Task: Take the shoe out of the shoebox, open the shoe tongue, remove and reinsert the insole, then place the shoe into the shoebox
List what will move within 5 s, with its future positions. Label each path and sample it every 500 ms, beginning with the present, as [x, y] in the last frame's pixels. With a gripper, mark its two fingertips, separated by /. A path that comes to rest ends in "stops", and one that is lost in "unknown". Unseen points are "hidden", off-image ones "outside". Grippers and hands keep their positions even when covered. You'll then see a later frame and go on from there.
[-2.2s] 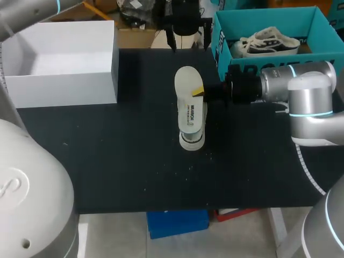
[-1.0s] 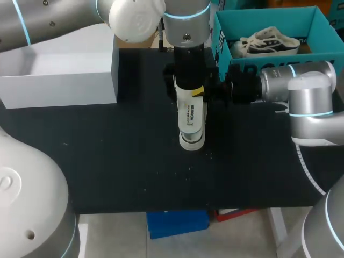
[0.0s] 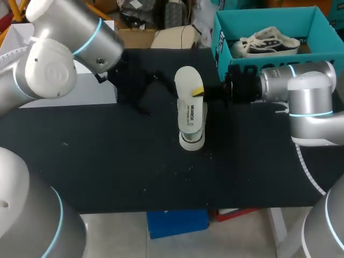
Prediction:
white insole with blue underside: [190, 99] [190, 99] [190, 99] [190, 99] [190, 100] [190, 100] [191, 101] [189, 107] [185, 117] [181, 126] [181, 136]
robot's left gripper: [178, 97]/[155, 113] [171, 92]/[158, 115] [166, 98]/[164, 117] [170, 102]/[169, 119] [182, 106]/[181, 115] [193, 101]/[192, 106] [196, 101]/[195, 102] [192, 115]/[191, 116] [183, 130]/[182, 132] [182, 130]/[181, 131] [185, 140]/[184, 142]
robot's right gripper: [191, 95]/[191, 96] [191, 95]/[191, 96] [191, 95]/[191, 96] [191, 95]/[191, 96] [191, 95]/[191, 96] [191, 95]/[191, 96] [192, 93]/[192, 94] [206, 92]/[207, 103] [214, 94]/[222, 102] [214, 100]/[225, 104] [221, 120]/[235, 112]

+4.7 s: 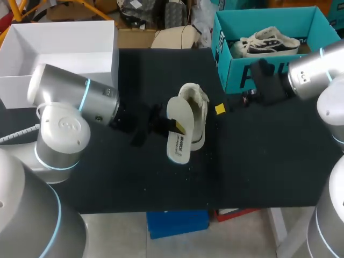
white insole with blue underside: [180, 130] [182, 140] [182, 141] [187, 134] [191, 126] [192, 124] [193, 124] [194, 124] [195, 121] [195, 119] [196, 117]
robot's left gripper: [184, 132]/[183, 133] [187, 143]/[185, 144] [186, 144]/[185, 146] [190, 138]/[189, 139] [194, 131]/[193, 132] [199, 124]/[193, 130] [197, 127]/[188, 134] [195, 136]/[193, 138] [195, 132]/[194, 133] [196, 128]/[195, 129] [196, 125]/[195, 127]
robot's right gripper: [216, 109]/[228, 108] [222, 122]/[238, 113] stops

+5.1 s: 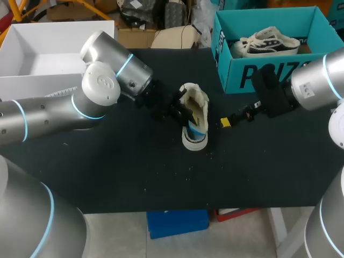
robot's left gripper: [197, 125]/[196, 126] [197, 123]/[195, 124] [200, 114]/[190, 123] [192, 128]/[191, 128] [192, 133]/[188, 134] [205, 121]/[187, 124] [192, 132]/[192, 132] [195, 136]/[195, 136] [194, 103]/[194, 103] [179, 75]/[179, 75] [192, 82]/[192, 82]

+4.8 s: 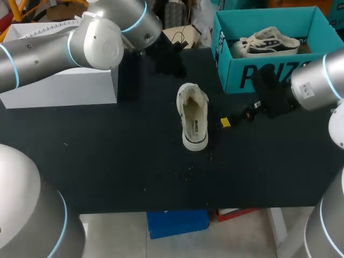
white insole with blue underside: [194, 117] [194, 117] [194, 117] [194, 117] [194, 117] [194, 117] [194, 117] [194, 112] [191, 89] [190, 71] hidden
black and white canvas shoe: [194, 117] [194, 117] [194, 117] [194, 117] [194, 117] [194, 117] [194, 117] [194, 112] [191, 88] [180, 67] [137, 59]
robot's left gripper: [187, 77]/[187, 77] [194, 92]/[194, 92] [194, 111]/[194, 111] [197, 102]/[191, 105] [184, 100]/[173, 103] [184, 109]/[174, 111] [186, 118]/[177, 119] [186, 118]/[185, 118] [188, 99]/[187, 99] [170, 65]/[169, 66] [117, 60]/[116, 61]

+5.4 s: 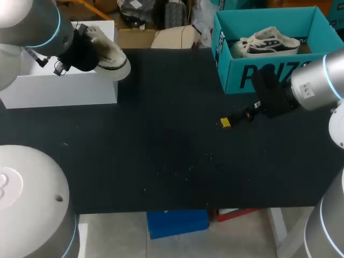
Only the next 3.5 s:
black and white canvas shoe: [103, 53] [73, 49] [54, 43] [51, 45] [55, 52] [60, 56] [64, 60] [63, 62]
robot's left gripper: [88, 60]/[88, 61] [61, 59]/[60, 60] [40, 52]/[40, 53] [44, 52]/[44, 53] [54, 60]/[54, 61] [59, 63]/[58, 64] [62, 67]/[62, 68] [58, 71]/[58, 72]

